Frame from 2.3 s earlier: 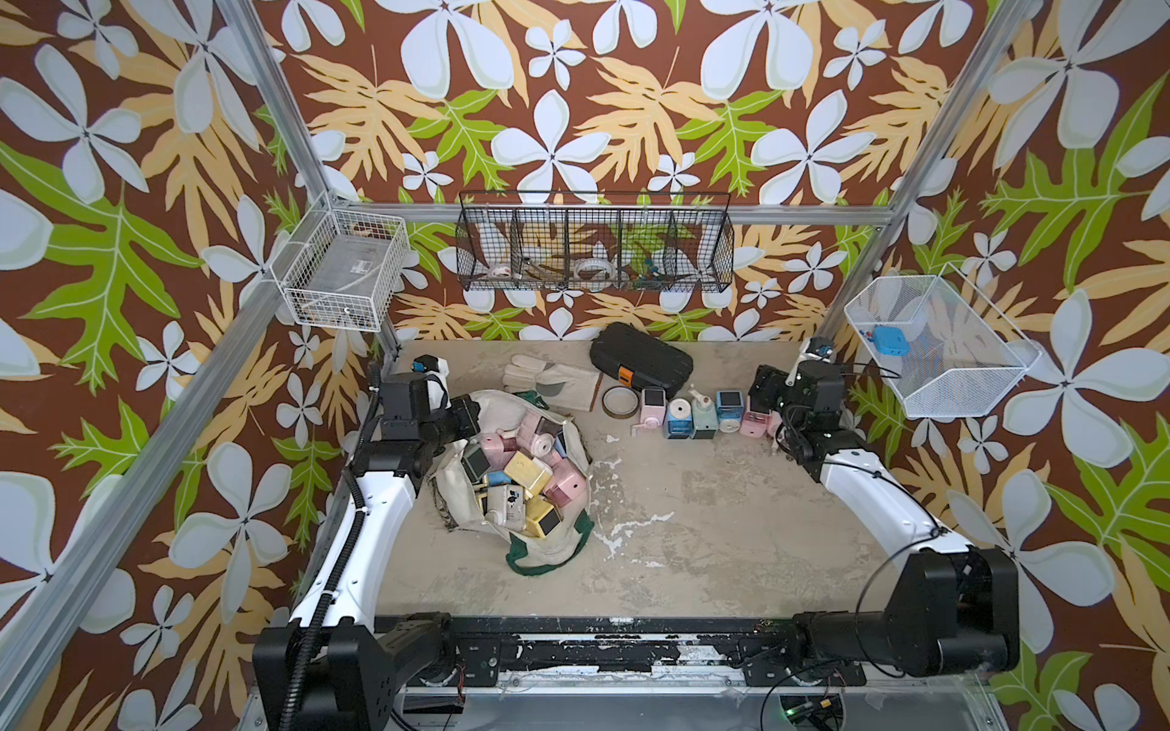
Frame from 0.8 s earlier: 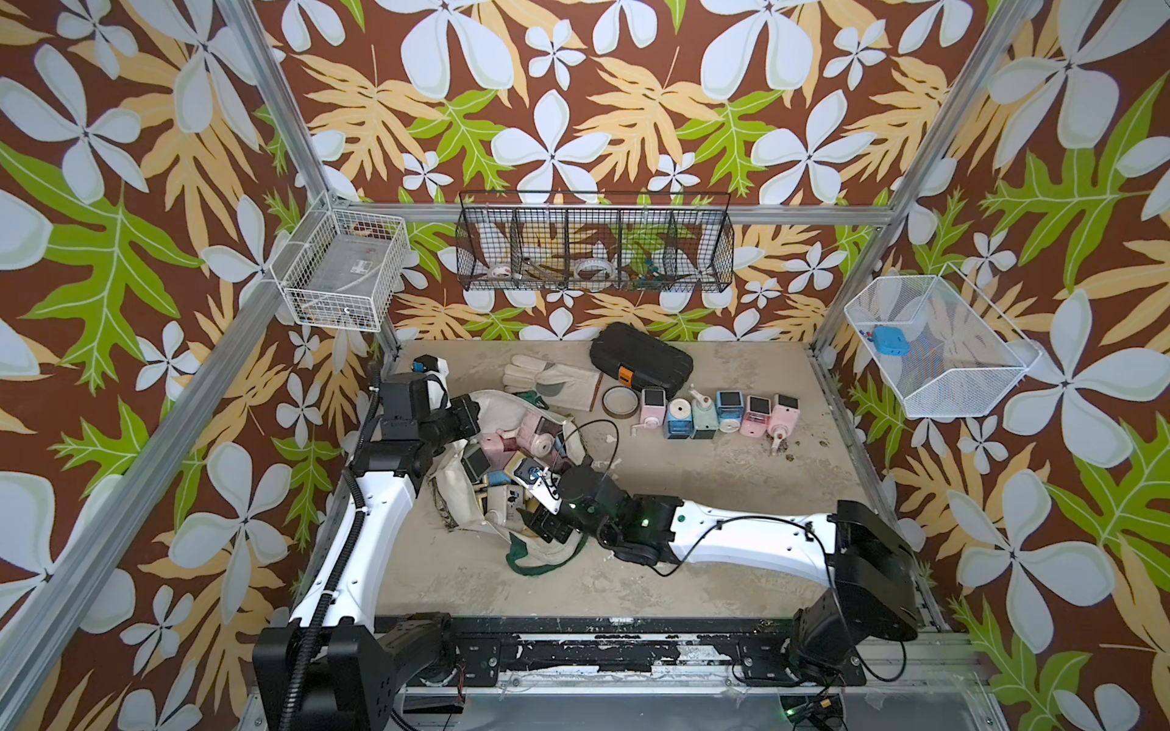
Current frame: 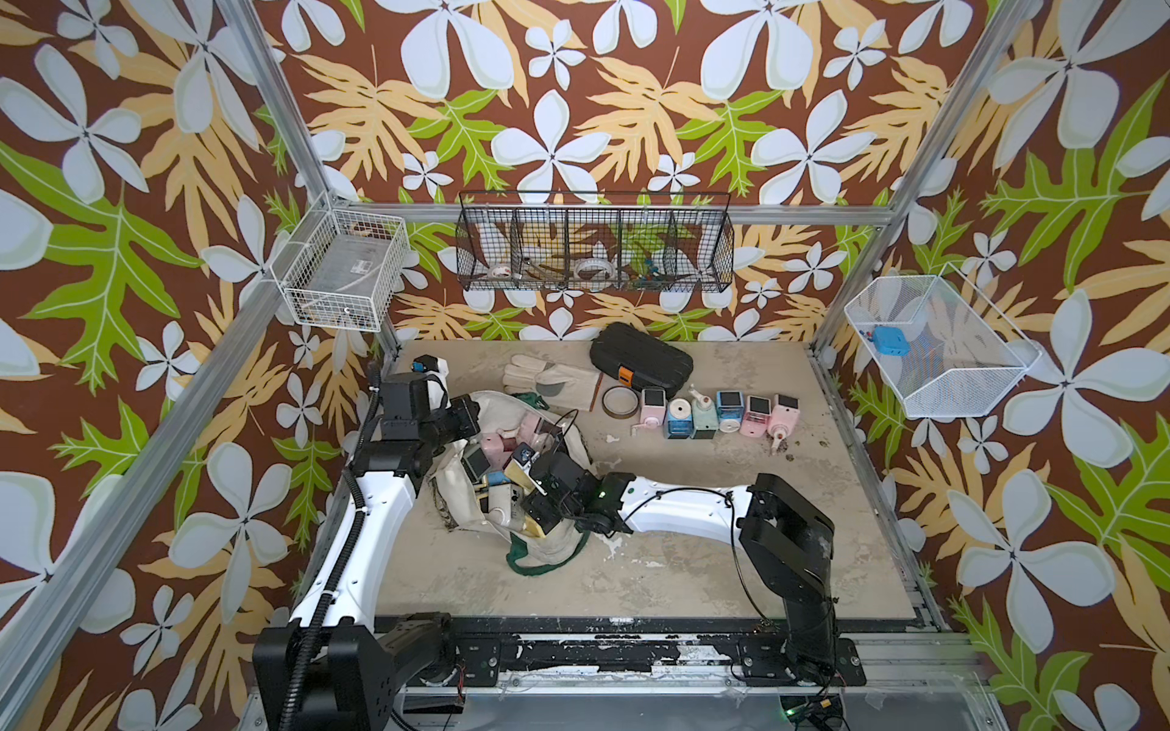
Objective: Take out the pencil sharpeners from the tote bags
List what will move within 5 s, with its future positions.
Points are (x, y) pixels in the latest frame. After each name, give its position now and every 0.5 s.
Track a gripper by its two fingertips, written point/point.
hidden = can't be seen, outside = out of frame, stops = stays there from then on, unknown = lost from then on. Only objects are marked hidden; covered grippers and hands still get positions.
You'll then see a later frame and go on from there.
yellow pencil sharpener: (521, 473) (519, 473) (519, 473) (519, 468) (516, 464) (514, 459) (505, 456) (501, 456) (510, 452) (534, 439) (597, 424)
right gripper: (514, 501)/(528, 479) (516, 497)/(530, 475) (525, 493)/(537, 471) (516, 481)/(532, 459) (512, 468)/(528, 450) (515, 481)/(528, 459) (505, 479)/(521, 456) (502, 477)/(517, 455) (512, 471)/(527, 450) (538, 461)/(553, 438) (599, 447)/(620, 427)

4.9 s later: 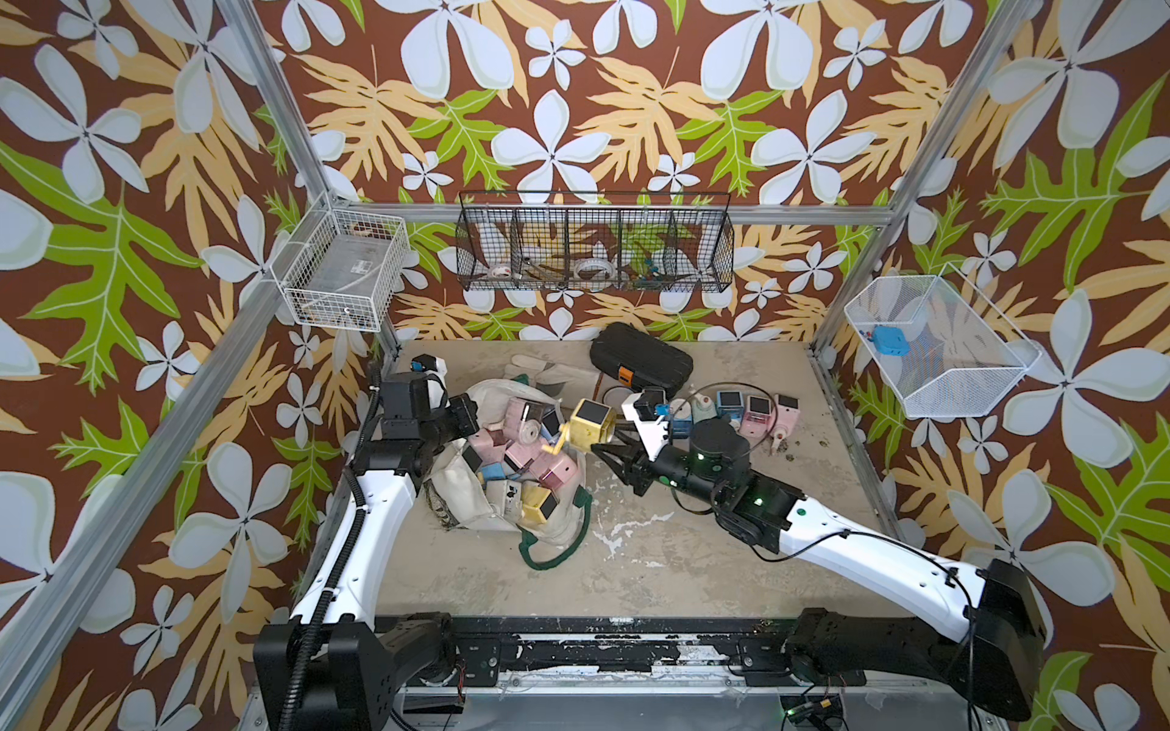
cream tote bag with green handles: (508, 468) (508, 468) (508, 468) (508, 468) (508, 468) (508, 468) (508, 468) (508, 468) (512, 475) (510, 488) (510, 492)
yellow pencil sharpener: (587, 424) (638, 426) (643, 431) stops
white pencil sharpener: (503, 497) (503, 497) (503, 497) (503, 497) (503, 497) (503, 497) (503, 497) (503, 497) (506, 506) (490, 515) (488, 519)
pink pencil sharpener: (523, 455) (523, 455) (523, 455) (523, 455) (523, 455) (523, 455) (523, 455) (523, 455) (532, 464) (528, 477) (526, 479)
yellow pencil sharpener: (537, 503) (537, 503) (537, 503) (537, 503) (537, 503) (537, 503) (537, 503) (537, 503) (541, 517) (523, 534) (521, 535)
right gripper: (590, 448)/(611, 426) (634, 446)/(656, 429) (640, 448)/(660, 435) (638, 446)/(660, 435) (625, 450)/(656, 435) (618, 442)/(651, 429) (593, 453)/(621, 440) (569, 464)/(590, 450) (567, 484)/(587, 468) (547, 515)/(565, 495) (521, 530)/(543, 508)

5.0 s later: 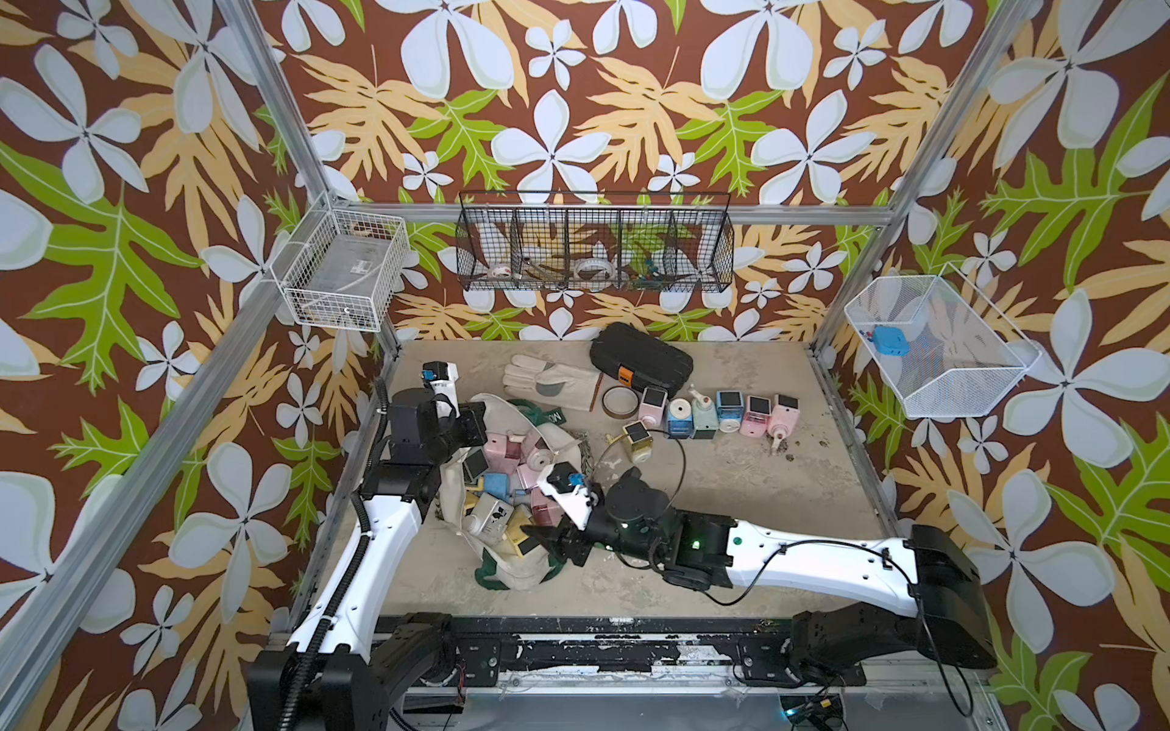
white pencil sharpener: (488, 519) (488, 519) (488, 521) (488, 520) (489, 516) (491, 511) (494, 514) (489, 515) (491, 517) (490, 517) (503, 496)
right gripper: (521, 530)/(543, 508) (490, 524)/(510, 503) (488, 535)/(505, 510) (487, 534)/(503, 510) (488, 531)/(504, 507) (491, 526)/(506, 503) (488, 528)/(505, 504) (488, 527)/(501, 506) (490, 534)/(503, 509) (488, 534)/(503, 510) (506, 517)/(520, 495)

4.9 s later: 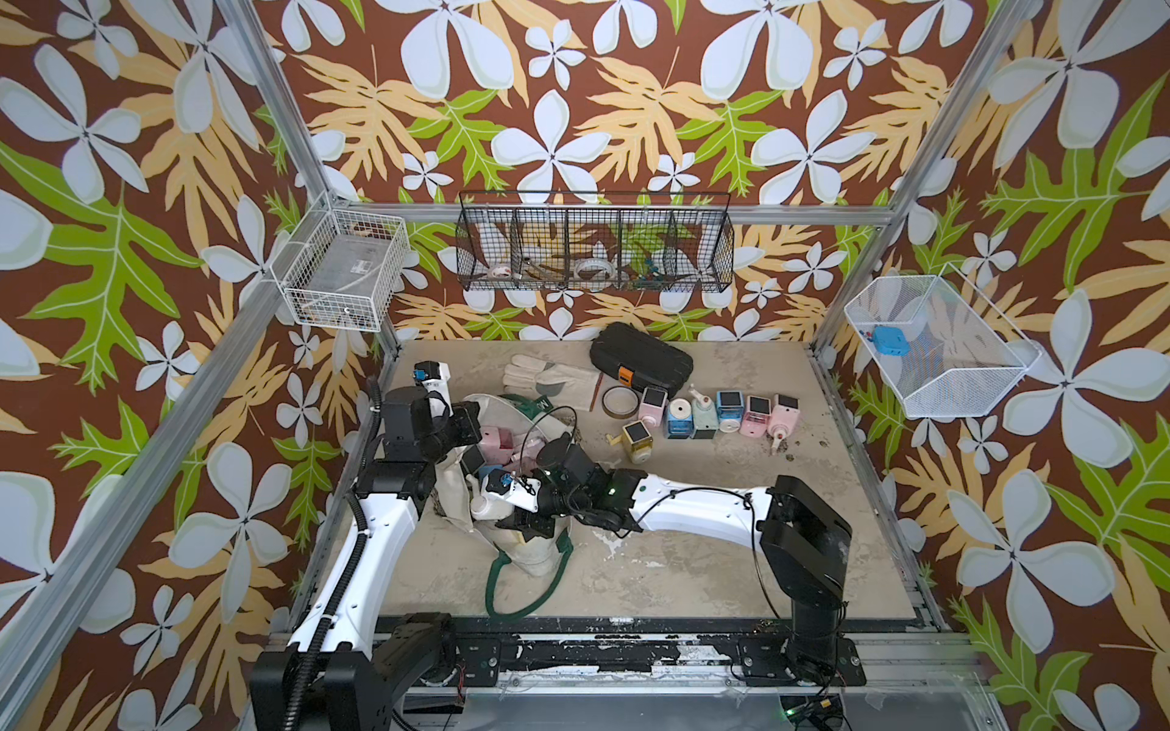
yellow pencil sharpener: (636, 437) (636, 437) (636, 437) (636, 437) (629, 441) (620, 447) (611, 452) stops
white pencil sharpener: (492, 503) (550, 472) (650, 431) (676, 428) (673, 436) (670, 445) (666, 453) stops
right gripper: (495, 523)/(508, 501) (547, 495)/(565, 473) (637, 450)/(662, 436) (662, 445)/(688, 432) (661, 445)/(687, 435) (657, 445)/(685, 438) (653, 444)/(682, 440) (615, 470)/(644, 459) (569, 503)/(596, 482) (494, 530)/(516, 506) (503, 499)/(526, 482)

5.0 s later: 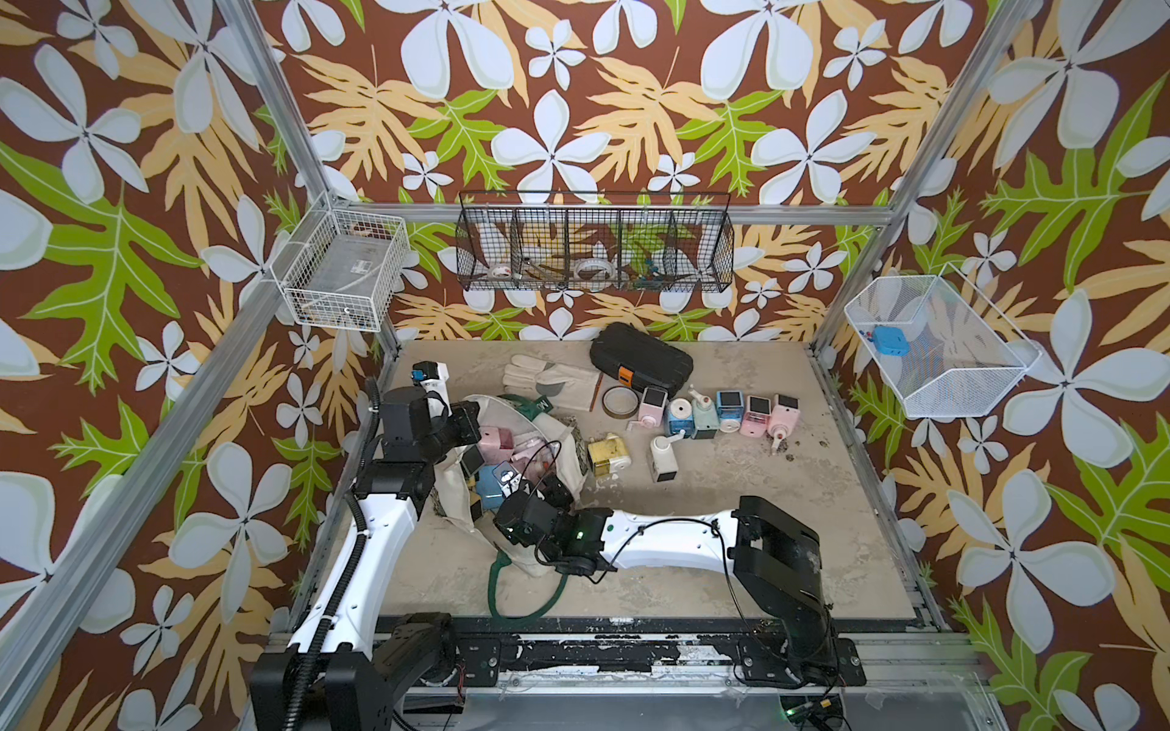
pink pencil sharpener: (517, 484) (518, 482) (519, 480) (510, 486) (535, 476) (606, 450) (691, 422) (706, 434) (697, 446) (687, 458) (680, 468)
right gripper: (503, 499)/(526, 482) (506, 497)/(528, 479) (509, 494)/(530, 476) (503, 503)/(522, 483) (531, 497)/(550, 475) (600, 469)/(622, 452) (679, 437)/(704, 429) (693, 445)/(719, 436) (683, 451)/(711, 443) (673, 457)/(703, 450) (651, 469)/(680, 460)

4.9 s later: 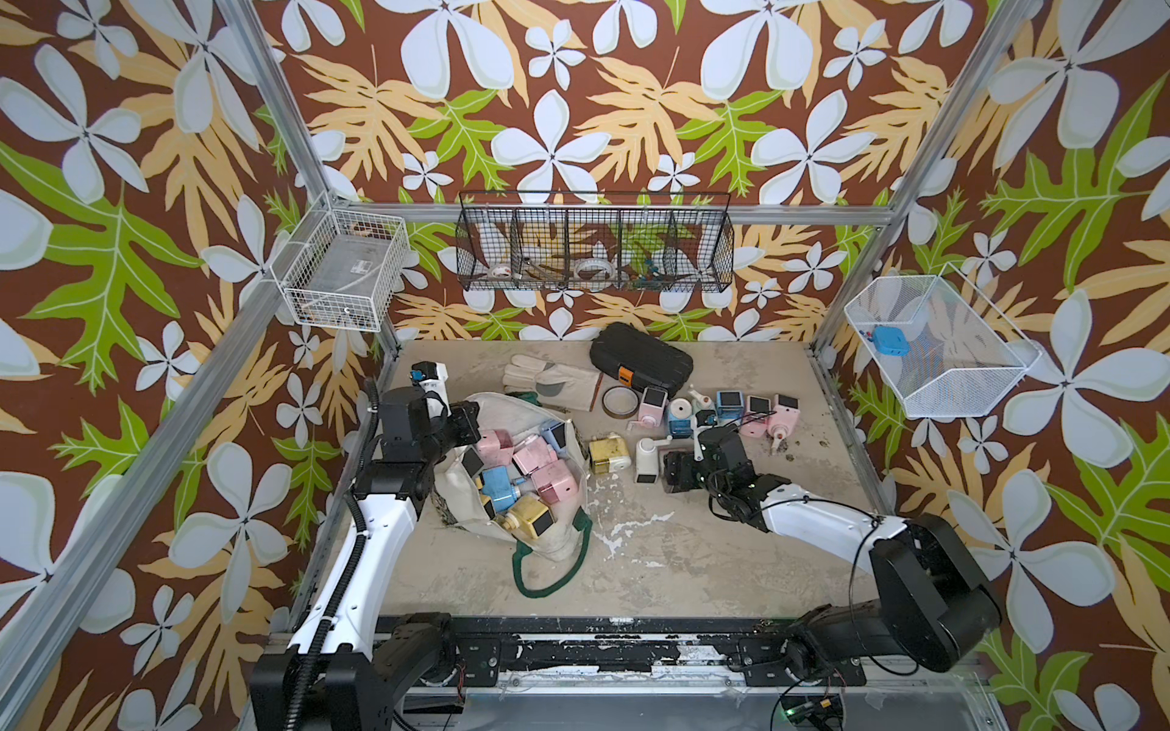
yellow pencil sharpener: (530, 517) (530, 517) (530, 517) (529, 517) (527, 515) (528, 509) (528, 492) (584, 466) (702, 424) (735, 438) (737, 450)
right gripper: (665, 462)/(697, 455) (591, 495)/(616, 478) (530, 521)/(550, 498) (521, 524)/(540, 504) (519, 527)/(537, 505) (523, 524)/(539, 502) (527, 511)/(544, 489) (580, 486)/(601, 465) (689, 439)/(720, 428) (721, 452)/(748, 441) (726, 461)/(751, 451)

